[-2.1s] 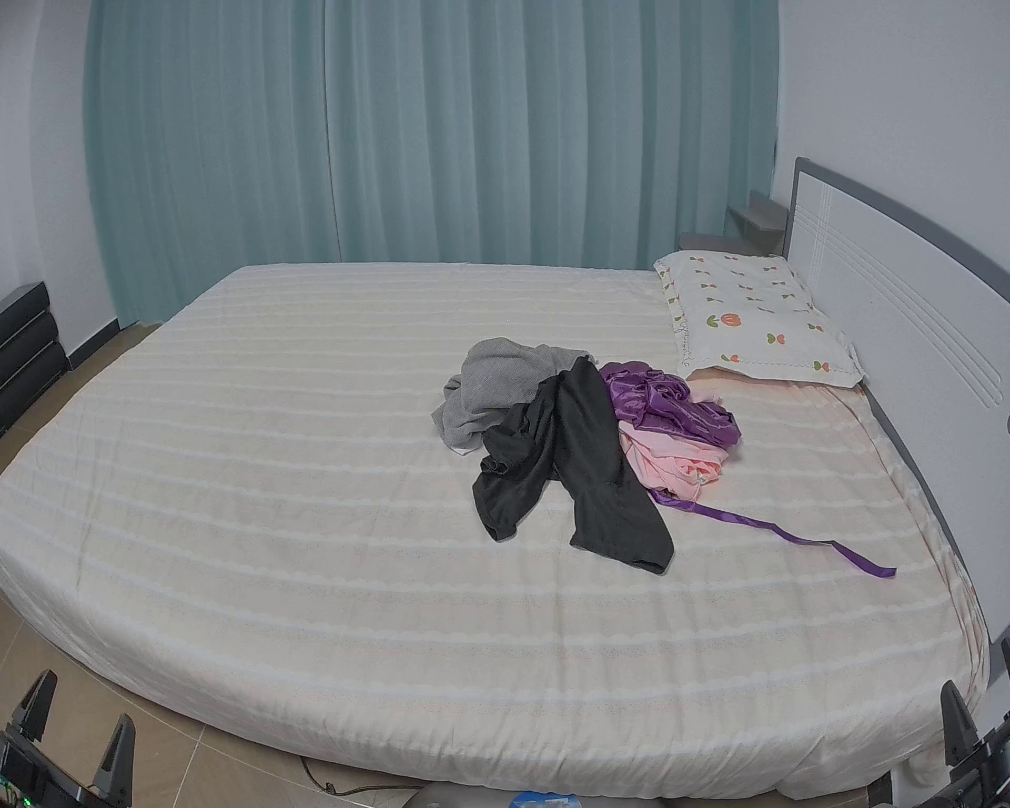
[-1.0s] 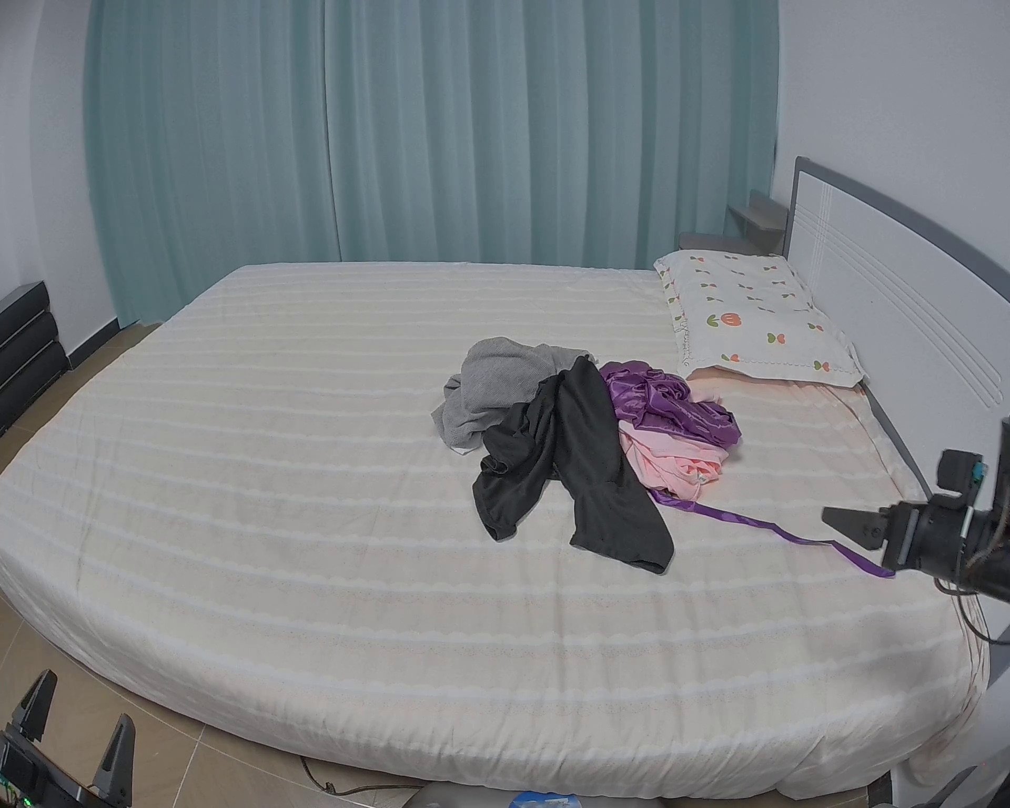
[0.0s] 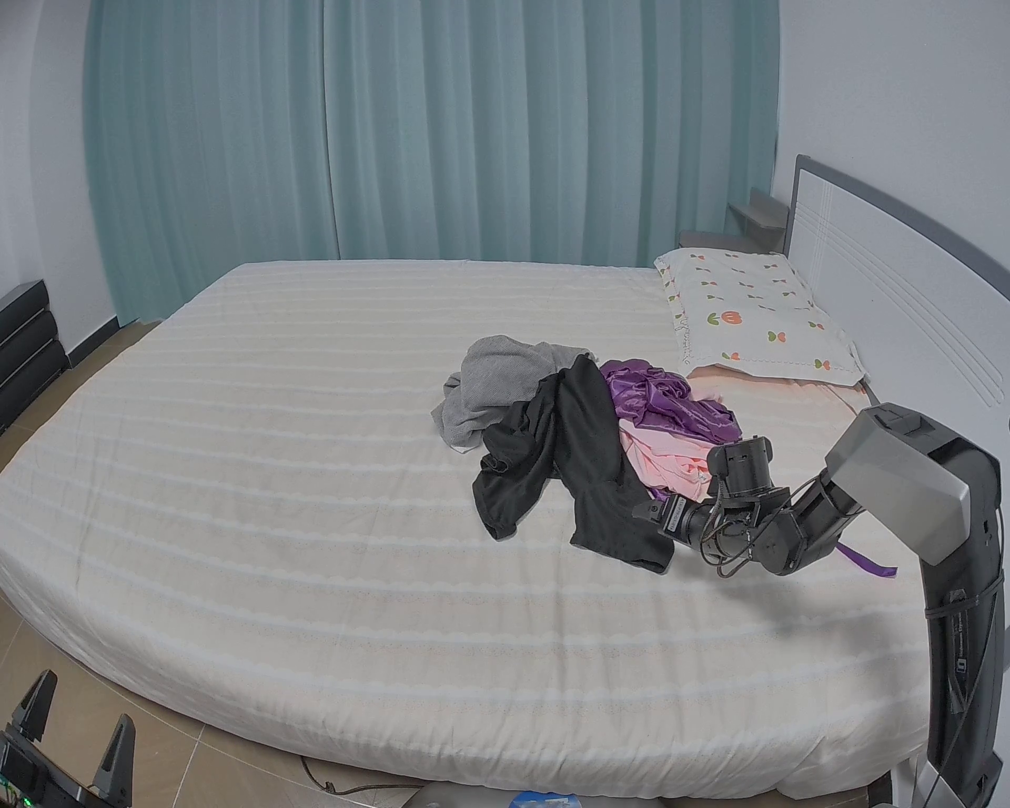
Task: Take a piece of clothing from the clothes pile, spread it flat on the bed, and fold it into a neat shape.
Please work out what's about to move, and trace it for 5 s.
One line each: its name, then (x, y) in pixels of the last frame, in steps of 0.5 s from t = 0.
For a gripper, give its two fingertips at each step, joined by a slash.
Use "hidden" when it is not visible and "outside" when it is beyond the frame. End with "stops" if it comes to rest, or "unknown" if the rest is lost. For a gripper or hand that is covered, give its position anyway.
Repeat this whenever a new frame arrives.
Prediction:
black T-shirt: (574, 467) (574, 467) (574, 466) (591, 472) (618, 483) (642, 499) (663, 524) (664, 526) (662, 522) (659, 515) (657, 508)
robot's left gripper: (55, 674)/(128, 718) (55, 674)/(128, 718) (55, 674)/(128, 718) (55, 674)/(128, 718) (55, 674)/(128, 718) (55, 674)/(127, 718) (67, 677)/(141, 725) (6, 620)/(65, 665) (37, 572)/(99, 624) (203, 636)/(277, 688) (333, 629)/(411, 665)
robot's right gripper: (638, 513)/(690, 538) (619, 527)/(669, 548) (636, 543)/(639, 545) (652, 533)/(655, 535) (697, 460)/(699, 462) (745, 394)/(745, 396) (761, 414)/(761, 416) (764, 415)/(764, 417) (763, 407)/(763, 409) (759, 394)/(759, 396) (756, 383)/(756, 385)

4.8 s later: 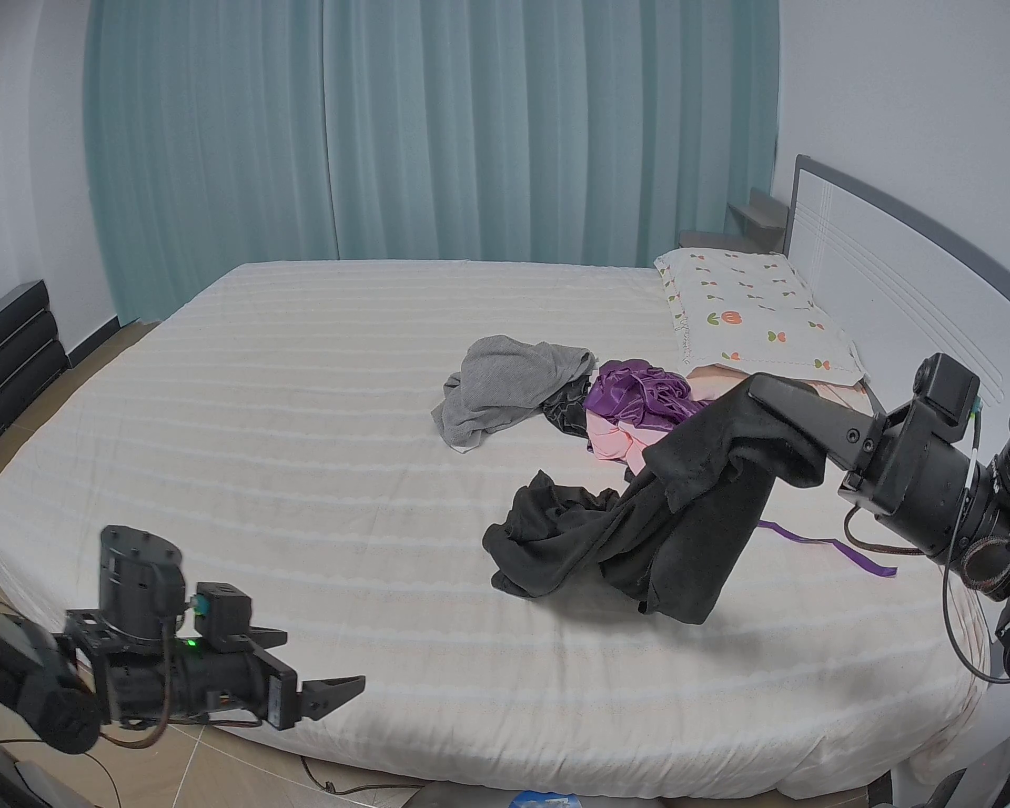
black T-shirt: (658, 510) (657, 507) (658, 507) (658, 505) (655, 491) (620, 493) (565, 508) (562, 556) (560, 560) (559, 558) (564, 549)
robot's left gripper: (282, 638)/(358, 682) (401, 621)/(479, 648) (475, 597)/(548, 617) (484, 571)/(527, 577) (451, 541)/(456, 541) (384, 375)/(389, 373) (361, 425)/(365, 421) (375, 521)/(379, 517) (375, 541)/(379, 538) (372, 548)/(376, 545) (370, 548)/(373, 545)
robot's right gripper: (757, 386)/(757, 388) (755, 381)/(755, 383) (759, 379)/(760, 381) (762, 381)/(762, 382) (763, 367)/(764, 369) (775, 183)/(777, 186) (724, 359)/(725, 363) (694, 444)/(696, 448) (689, 459)/(691, 462) (686, 460)/(689, 463) (693, 453)/(695, 456)

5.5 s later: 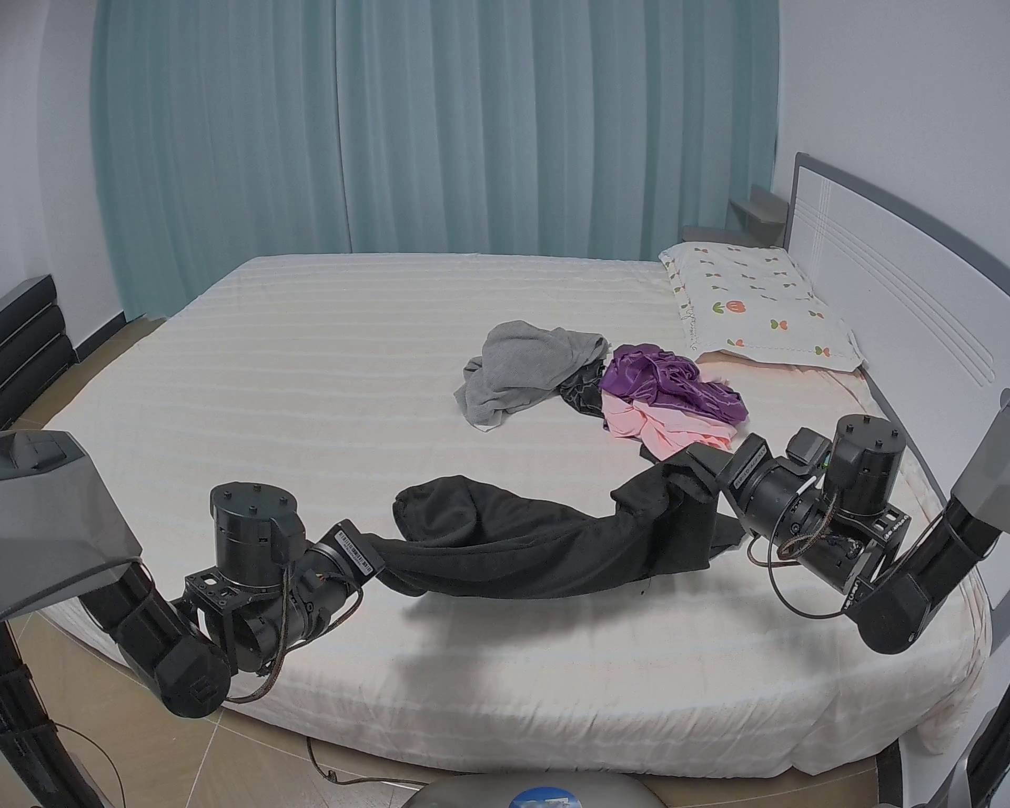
black T-shirt: (568, 540) (580, 539) (591, 540) (598, 544) (600, 549) (601, 555) (592, 552) (585, 501) (571, 456) (552, 469) (549, 522)
robot's left gripper: (370, 546)/(374, 543) (370, 544)/(374, 541) (371, 544)/(375, 541) (373, 545)/(377, 542) (373, 545)/(376, 541) (370, 533)/(374, 530) (362, 553)/(366, 549) (312, 519)/(316, 516) (286, 356)/(290, 351) (331, 346)/(335, 342) (367, 394)/(371, 391)
robot's right gripper: (694, 451)/(696, 454) (697, 449)/(700, 452) (701, 447)/(703, 451) (704, 446)/(706, 449) (702, 449)/(704, 452) (711, 461)/(713, 464) (738, 481)/(740, 484) (825, 386)/(826, 390) (889, 200)/(890, 205) (794, 222)/(797, 226) (733, 269)/(736, 271)

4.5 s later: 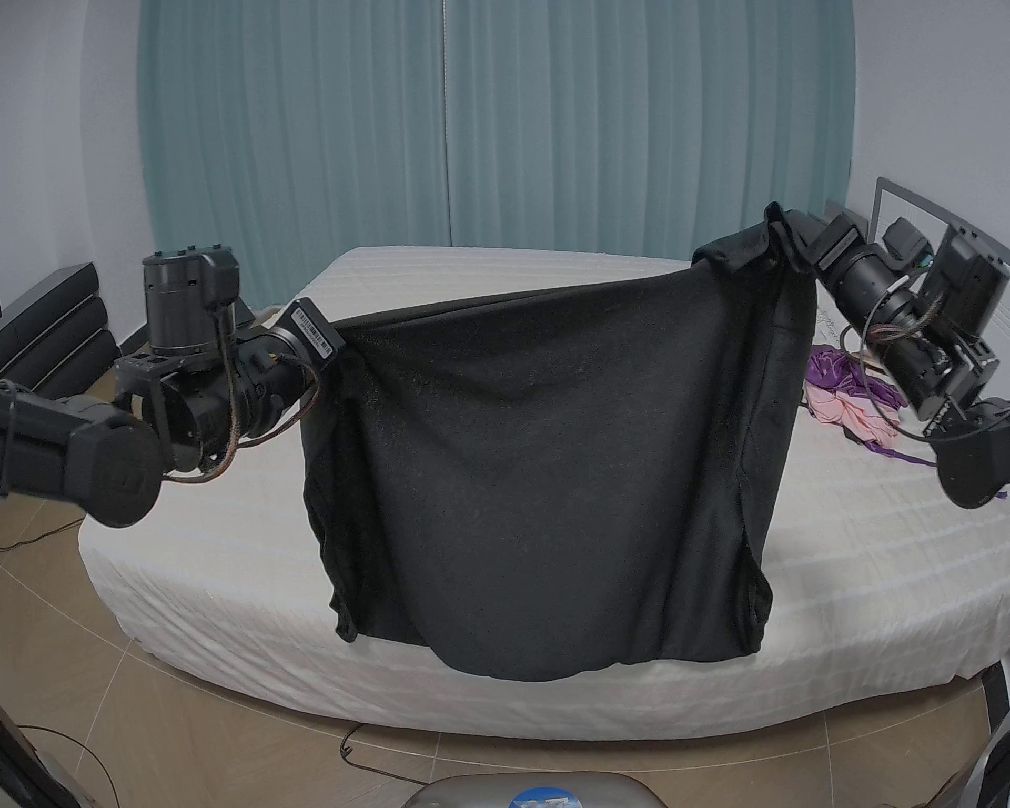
black T-shirt: (552, 469) (549, 522) (549, 576) (548, 581) stops
robot's left gripper: (331, 346)/(335, 342) (367, 394)/(371, 391) (393, 463)/(398, 460) (366, 514)/(419, 477) (342, 510)/(394, 472) (334, 502)/(375, 452) (314, 532)/(348, 472) (304, 541)/(333, 479) (301, 546)/(330, 484) stops
robot's right gripper: (794, 222)/(797, 226) (733, 269)/(736, 271) (690, 360)/(693, 362) (661, 412)/(711, 435) (677, 435)/(726, 457) (673, 503)/(722, 519) (653, 522)/(708, 534) (652, 529)/(710, 532) (677, 537)/(735, 533) (743, 506)/(797, 507) (703, 494)/(759, 498)

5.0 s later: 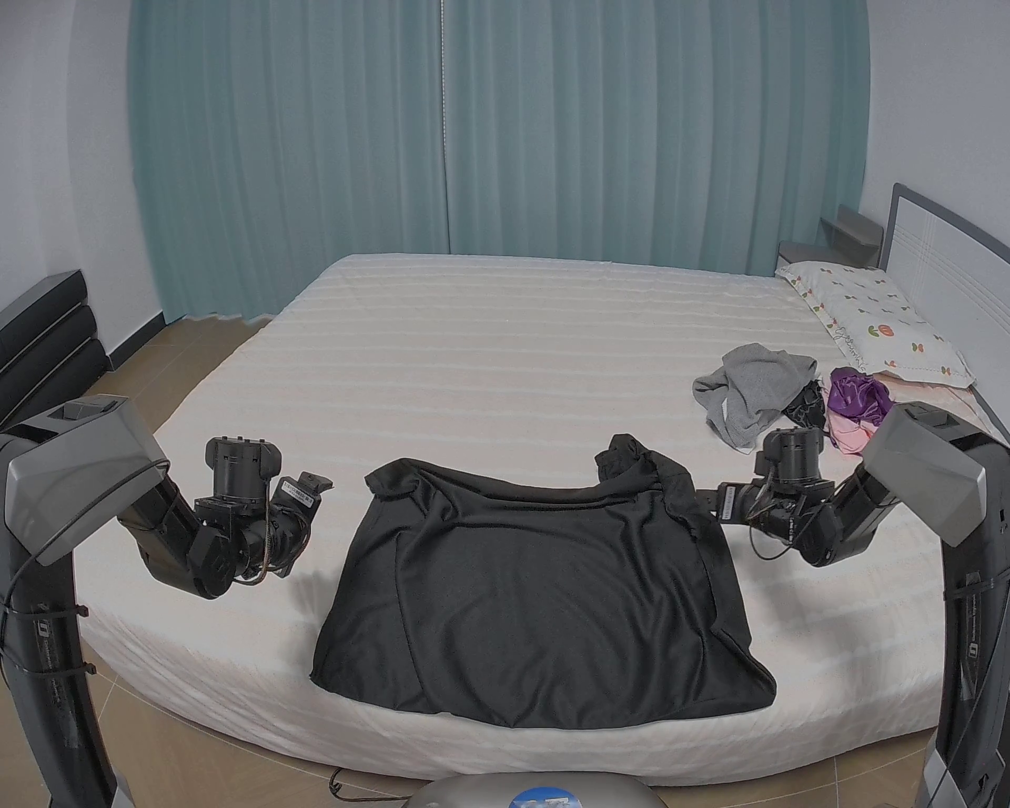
black T-shirt: (546, 589) (546, 589) (548, 589) (553, 588) (557, 587) (557, 585) (555, 572) (550, 551) (533, 551) (524, 555) (522, 557)
robot's left gripper: (300, 548)/(328, 487) (299, 553)/(326, 492) (299, 558)/(327, 497) (300, 560)/(327, 500) (299, 561)/(327, 501) (299, 566)/(327, 506) (299, 611)/(330, 552) (311, 617)/(344, 559) (310, 618)/(343, 561) (286, 638)/(332, 593) (280, 643)/(332, 606)
robot's right gripper: (703, 494)/(759, 498) (671, 525)/(728, 519) (724, 506)/(778, 505) (764, 492)/(812, 504) (736, 551)/(783, 559) (736, 560)/(778, 581) (748, 562)/(785, 589) (748, 564)/(785, 591) (749, 566)/(785, 594) (744, 575)/(782, 602) (740, 582)/(778, 608)

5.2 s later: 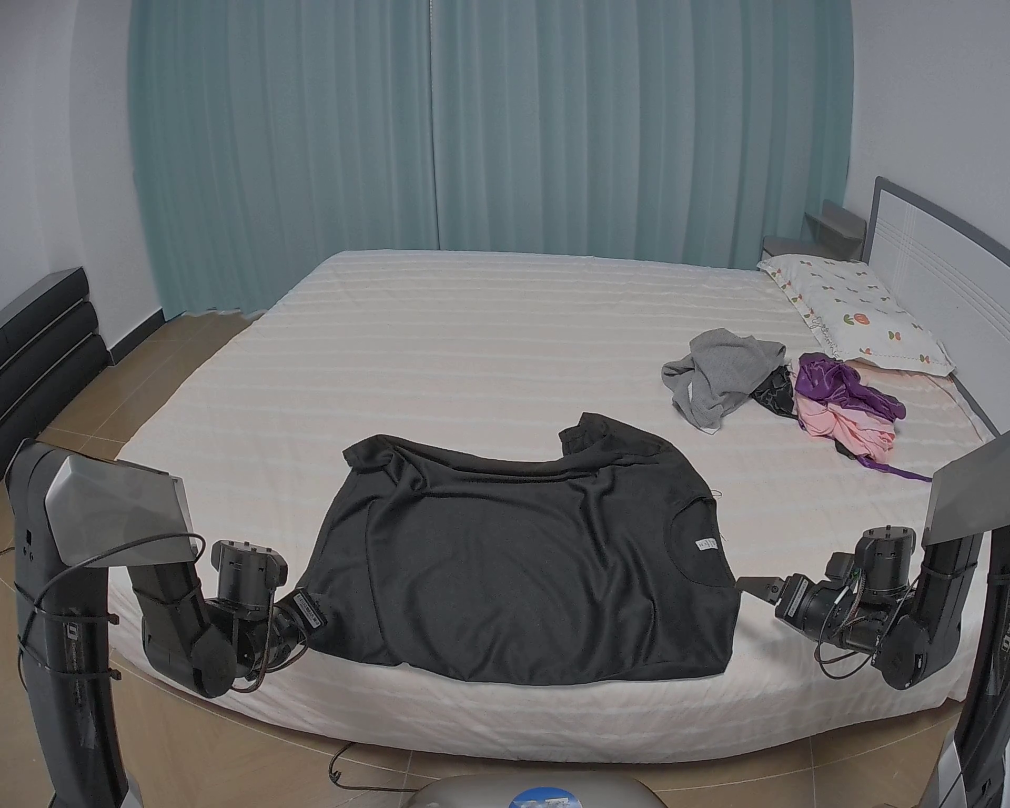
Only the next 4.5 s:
black T-shirt: (522, 557) (522, 557) (522, 557) (522, 557) (520, 553) (517, 541) (514, 524) stops
robot's left gripper: (285, 632)/(327, 603) (294, 621)/(297, 619) (287, 606)/(290, 603) (287, 597)/(290, 595) (284, 594)/(287, 592) (272, 559)/(274, 557) (276, 560)/(278, 557) (281, 569)/(283, 566) stops
robot's right gripper: (739, 583)/(778, 609) (734, 592)/(773, 617) (720, 617)/(761, 640) (700, 623)/(743, 643) (708, 619)/(715, 622) (718, 538)/(720, 539) (706, 486)/(708, 488) (686, 485)/(712, 501) (681, 531)/(727, 555) (648, 568)/(699, 583)

